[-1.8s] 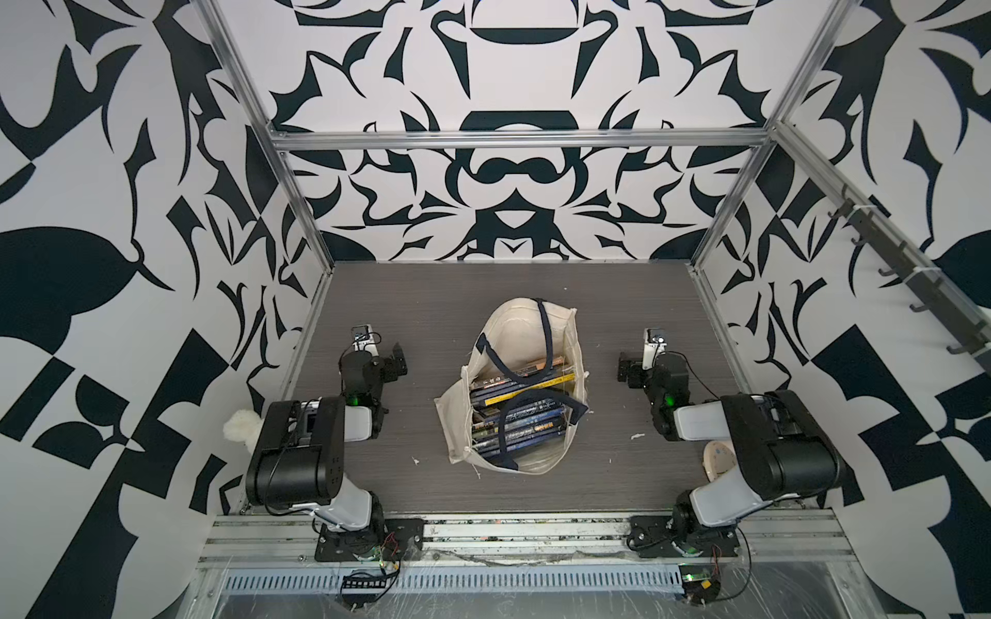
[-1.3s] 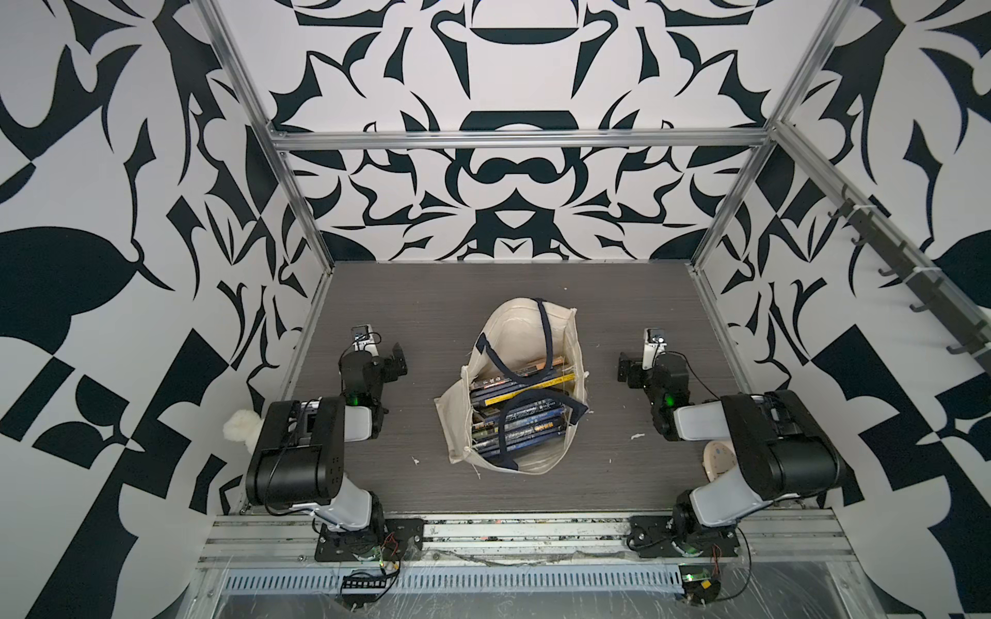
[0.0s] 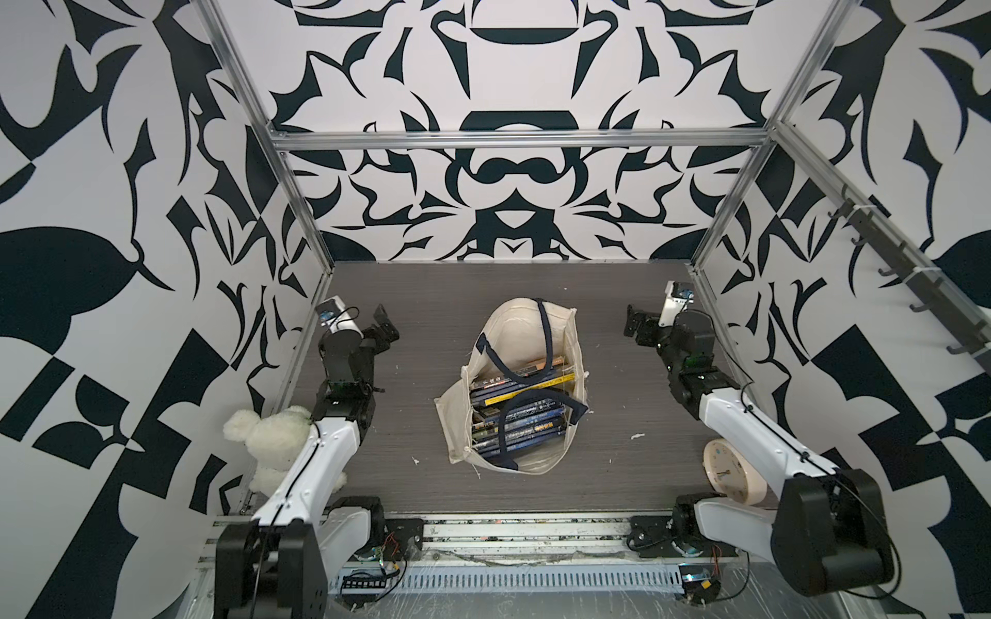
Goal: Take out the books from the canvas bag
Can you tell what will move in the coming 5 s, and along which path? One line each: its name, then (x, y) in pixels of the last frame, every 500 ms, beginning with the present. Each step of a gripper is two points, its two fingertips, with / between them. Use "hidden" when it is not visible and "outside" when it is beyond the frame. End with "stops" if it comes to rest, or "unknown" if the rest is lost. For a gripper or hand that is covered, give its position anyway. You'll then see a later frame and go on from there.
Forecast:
cream canvas bag with navy handles: (517, 388) (517, 388) (517, 388) (517, 388) (517, 388) (517, 388) (519, 388) (511, 369) (494, 336) (489, 315) (497, 315)
stack of books: (520, 412) (520, 412) (520, 412) (520, 412) (520, 412) (520, 412) (520, 410) (514, 387) (502, 350) (496, 330) (497, 335)
left gripper: (381, 306)/(396, 333) (381, 309)/(395, 330) (412, 347)/(430, 361) (454, 374)/(465, 389) (475, 388)/(483, 405) (480, 391)/(488, 408) (484, 392)/(490, 404) (476, 369)/(481, 376) (460, 330)/(464, 336) (452, 313)/(455, 317) (455, 326)/(458, 331)
right gripper: (630, 306)/(626, 328) (624, 308)/(622, 328) (588, 330)/(593, 351) (583, 337)/(590, 361) (573, 348)/(586, 374) (561, 357)/(576, 384) (555, 360)/(567, 381) (545, 339)/(553, 355) (531, 305)/(535, 317) (528, 290)/(531, 300) (538, 303)/(542, 313)

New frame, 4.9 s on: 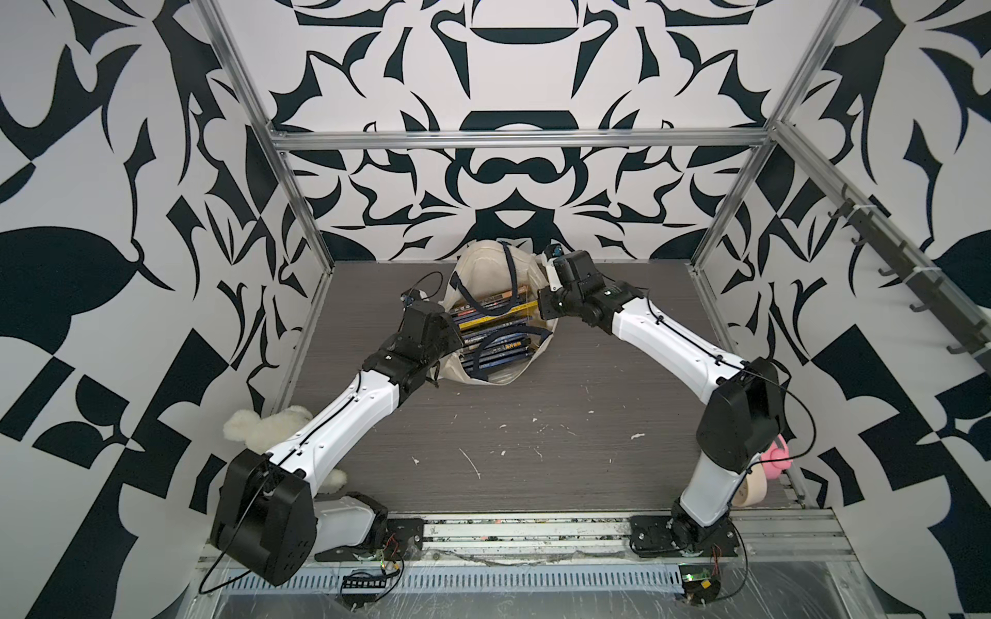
cream canvas bag with navy handles: (497, 314) (498, 317) (499, 320) (501, 322) (500, 323) (504, 331) (519, 345) (522, 352) stops
stack of books: (497, 334) (498, 339) (498, 344) (499, 347) (500, 348) (507, 354) (520, 368) stops
left gripper: (454, 325)/(457, 330) (458, 332)/(461, 337) (462, 339)/(465, 344) (465, 344)/(468, 348) (465, 344)/(468, 348) (467, 341)/(470, 346) (472, 334)/(475, 339) (469, 328)/(472, 333) (466, 325)/(469, 330) (464, 327)/(467, 331) (465, 335)/(469, 340)
right gripper: (540, 302)/(543, 311) (530, 309)/(536, 323) (519, 317)/(529, 335) (513, 326)/(526, 346) (521, 333)/(532, 348) (541, 352)/(546, 360) (555, 396)/(558, 402) (549, 428)/(552, 432) (550, 443)/(569, 426) (548, 414)/(574, 403) (541, 357)/(551, 385)

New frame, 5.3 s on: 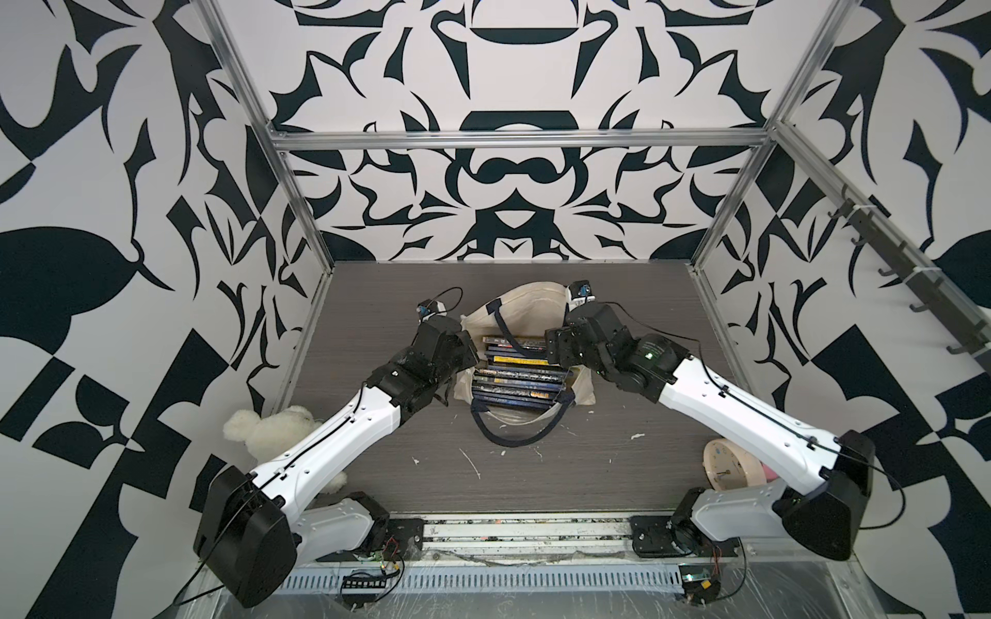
right gripper: (547, 336)/(551, 361) (547, 336)/(550, 353) (544, 314)/(547, 327) (540, 286)/(543, 296) (536, 258)/(540, 265) (528, 237)/(531, 244) (535, 235)/(553, 253) (534, 290)/(542, 310) (494, 327)/(506, 347) (480, 334)/(492, 351) (500, 329)/(507, 341)

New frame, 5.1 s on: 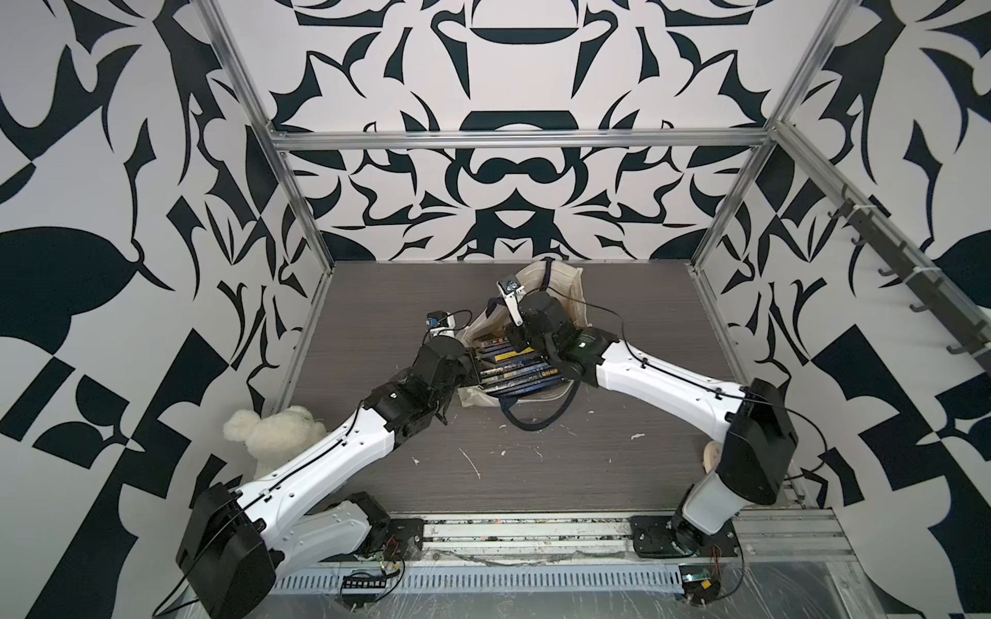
cream canvas bag with navy handles: (526, 344) (526, 343) (528, 346) (536, 368) (535, 370) (531, 375) (525, 381) stops
stack of books: (520, 359) (521, 359) (523, 359) (531, 361) (532, 361) (529, 367) (523, 376) (520, 379) (518, 379) (518, 374) (519, 370)
left gripper: (472, 359)/(475, 364) (473, 358)/(476, 363) (475, 354)/(478, 363) (482, 336)/(483, 365) (483, 332)/(482, 361) (475, 345)/(475, 367) (460, 371)/(465, 381) (466, 382)/(469, 388) (461, 387)/(465, 393) stops
right gripper: (505, 328)/(511, 339) (499, 312)/(505, 320) (495, 297)/(501, 303) (503, 289)/(508, 296) (515, 289)/(520, 295) (524, 315)/(529, 322) (525, 357)/(530, 365) (513, 387)/(517, 393) (513, 397)/(518, 403) (517, 381)/(522, 387) (517, 375)/(526, 374)

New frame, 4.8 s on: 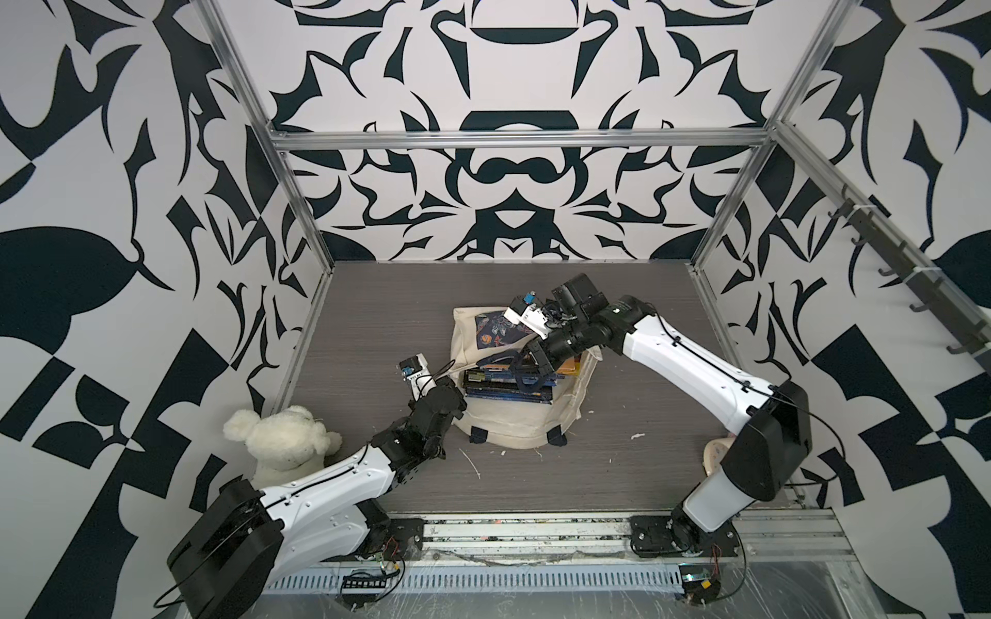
right gripper: (516, 357)/(520, 364) (520, 401)/(535, 390) (514, 437)/(539, 421) (506, 437)/(537, 429) (519, 418)/(547, 418) (529, 404)/(549, 404) (532, 397)/(544, 396) (534, 400)/(541, 398) (534, 384)/(540, 382) (523, 331)/(528, 336) (521, 302)/(526, 308)

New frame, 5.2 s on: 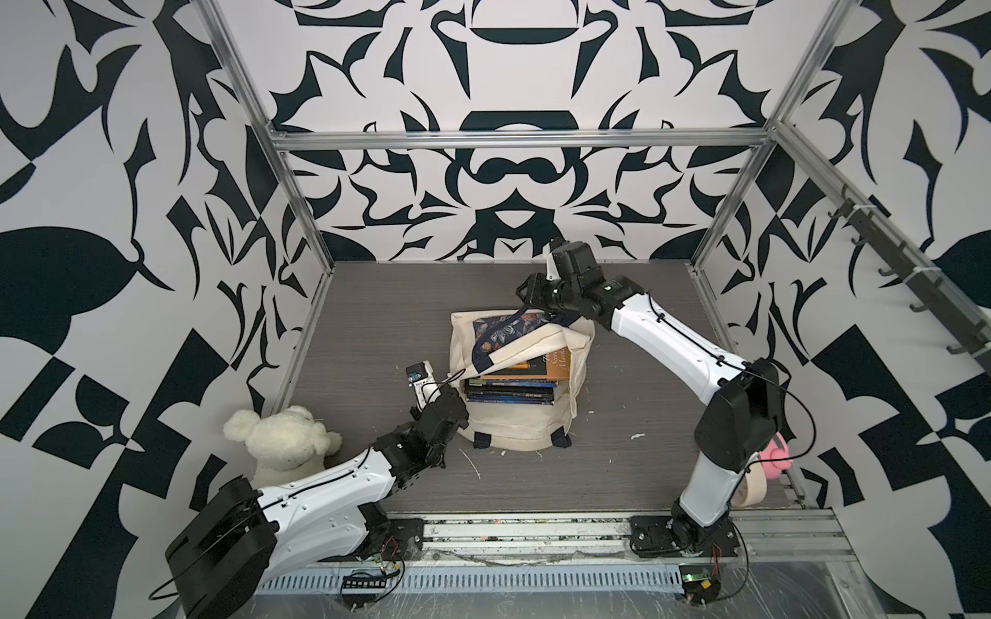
cream canvas bag with navy handles: (520, 378) (522, 378) (523, 378) (523, 374) (523, 373) (523, 373) (523, 371) (515, 359) (506, 351) stops
stack of books: (519, 370) (519, 370) (520, 370) (522, 367) (522, 365) (522, 365) (520, 364) (512, 357) (504, 351) stops
left gripper: (460, 395)/(465, 401) (459, 393)/(464, 399) (458, 392)/(463, 398) (458, 382)/(465, 388) (461, 378)/(467, 386) (463, 371)/(469, 384) (463, 365)/(471, 382) (458, 374)/(465, 386) stops
right gripper: (520, 291)/(525, 297) (530, 287)/(537, 302) (540, 283)/(550, 306) (543, 393)/(561, 424) (518, 415)/(532, 438) (520, 379)/(531, 390) (528, 364)/(537, 379) (519, 338)/(525, 359) (511, 323)/(516, 346) (507, 322)/(511, 342) (506, 322)/(509, 340)

